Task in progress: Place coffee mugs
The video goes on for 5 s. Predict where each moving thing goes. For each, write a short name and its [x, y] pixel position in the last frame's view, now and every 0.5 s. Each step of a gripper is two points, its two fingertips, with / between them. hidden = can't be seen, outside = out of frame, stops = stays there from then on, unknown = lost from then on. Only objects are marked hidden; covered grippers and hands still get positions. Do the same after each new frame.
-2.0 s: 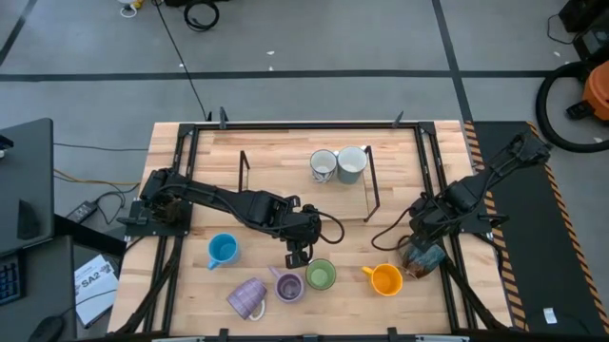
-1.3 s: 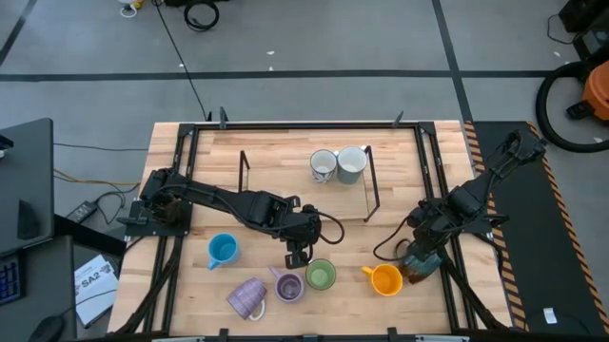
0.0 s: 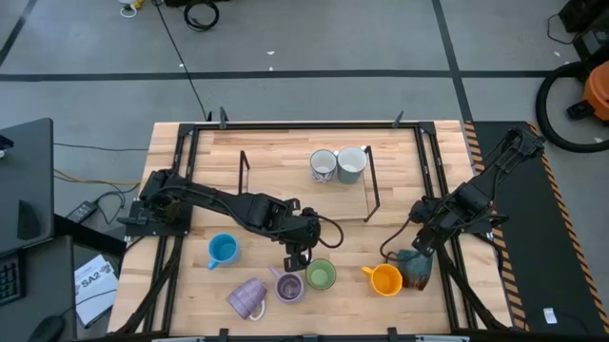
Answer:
teal and brown glazed mug: [413, 269] [413, 269] [413, 269] [413, 269] [413, 269] [413, 269] [414, 269] [417, 254] [420, 238] [422, 223] [415, 210]
robot's right gripper: [419, 244]/[424, 238] [418, 246]/[420, 239] [415, 249]/[416, 244] [412, 248]/[412, 243] [413, 249]/[413, 245] [410, 260]/[410, 256] [410, 260]/[409, 257] [411, 260]/[410, 259] [417, 246]/[417, 244] [426, 225]/[426, 223] [424, 215]/[423, 213]

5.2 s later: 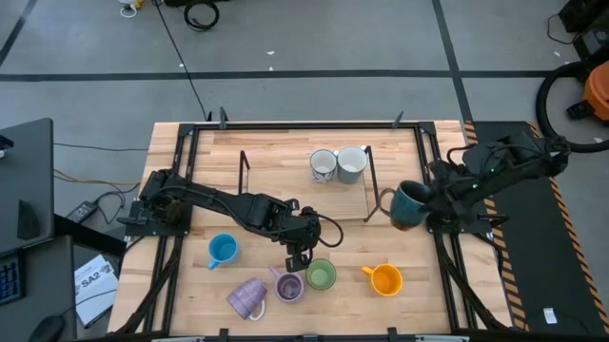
teal and brown glazed mug: [409, 204] [373, 200] [365, 199] [357, 198] [348, 197] [349, 195] stops
robot's right gripper: [418, 212]/[417, 210] [388, 216]/[387, 213] [361, 208]/[359, 205] [355, 211]/[353, 208] [355, 209]/[353, 206] [357, 209]/[355, 206] [358, 210]/[355, 206] [360, 211]/[355, 205] [361, 209]/[354, 201] stops

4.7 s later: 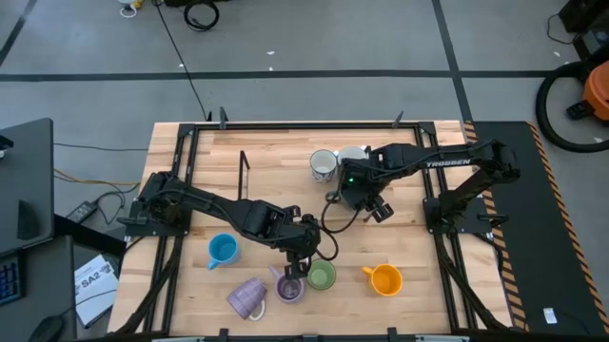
robot's right gripper: [360, 208]/[354, 199] [351, 207]/[349, 197] [346, 206]/[346, 197] [342, 204]/[344, 195] [342, 205]/[343, 197] [344, 203]/[345, 200] [351, 207]/[351, 204] [353, 212]/[353, 209] [353, 213]/[353, 208] [352, 208]/[352, 200] [352, 206]/[353, 197]

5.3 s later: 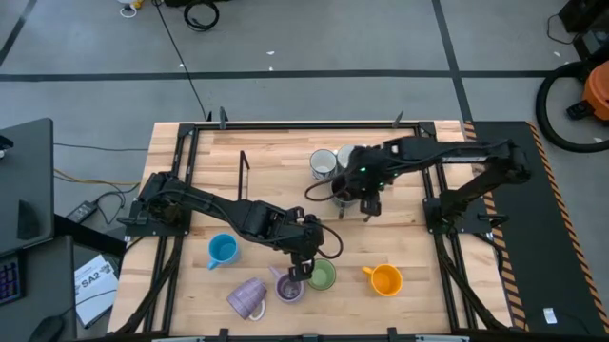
smooth lavender mug: [288, 287] [288, 287] [288, 287] [288, 287] [288, 287] [289, 287] [290, 289] [289, 278] [289, 249] [292, 215] [295, 182]
robot's left gripper: [314, 246]/[315, 253] [309, 253]/[310, 259] [296, 264]/[297, 270] [292, 264]/[293, 271] [291, 269]/[292, 275] [294, 270]/[294, 276] [294, 271]/[294, 273] [292, 266]/[291, 267] [297, 213]/[296, 214] [295, 162]/[294, 163] [298, 159]/[298, 160]
robot's right gripper: [356, 200]/[356, 191] [370, 193]/[370, 184] [376, 195]/[375, 185] stops

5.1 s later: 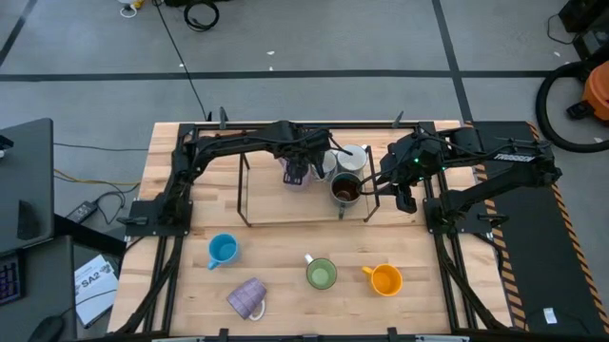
robot's left gripper: [301, 157]/[301, 158] [301, 156]/[301, 158] [302, 154]/[301, 160] [303, 151]/[301, 161] [307, 151]/[306, 161] [284, 163]/[285, 175] [269, 198]/[270, 210] [261, 225]/[265, 237] [252, 252]/[258, 263] [256, 259]/[262, 271] [257, 260]/[262, 272]
robot's right gripper: [377, 195]/[376, 186] [377, 195]/[376, 186] [377, 195]/[376, 186] [377, 195]/[376, 186] [377, 195]/[376, 186] [377, 195]/[376, 185] [376, 195]/[375, 185] [376, 195]/[375, 185] [376, 195]/[375, 185] [384, 227]/[381, 217] [403, 278]/[397, 268]

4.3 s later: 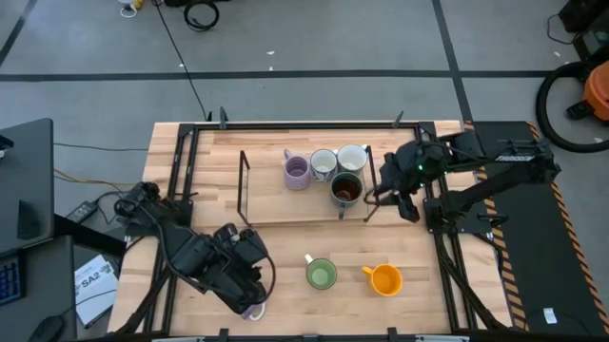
yellow mug: [385, 279] [385, 279] [385, 279] [385, 279] [385, 279] [386, 278] [388, 278] [389, 280] [380, 275] [359, 260] [315, 219]
robot's right gripper: [376, 206]/[374, 197] [399, 262]/[394, 252] [398, 272]/[395, 262] [393, 268]/[390, 258] [390, 270]/[388, 261] [387, 271]/[386, 263] [387, 271]/[385, 263] [387, 267]/[386, 266] [383, 270]/[383, 268] [361, 243]/[361, 241] [317, 203]/[318, 201]

